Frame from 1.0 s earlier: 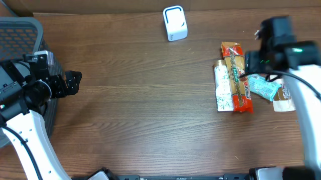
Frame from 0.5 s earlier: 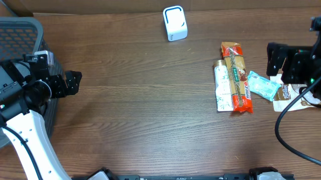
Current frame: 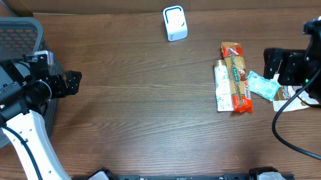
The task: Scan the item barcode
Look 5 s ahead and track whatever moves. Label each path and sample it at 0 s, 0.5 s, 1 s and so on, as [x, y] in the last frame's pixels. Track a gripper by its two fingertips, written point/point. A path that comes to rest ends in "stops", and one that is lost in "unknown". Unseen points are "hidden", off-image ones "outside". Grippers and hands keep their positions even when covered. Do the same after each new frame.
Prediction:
robot's left gripper: [53, 77]/[79, 74] [53, 77]/[79, 74] [53, 78]/[79, 74] [53, 78]/[79, 74] [53, 78]/[79, 74] [56, 75]/[82, 73] [82, 68]/[112, 78] [97, 82]/[127, 97] [111, 98]/[137, 110] [112, 102]/[137, 113] [112, 102]/[137, 113]
robot's right gripper: [266, 52]/[307, 51] [260, 73]/[296, 72] [241, 97]/[270, 94] [235, 102]/[262, 99] stops

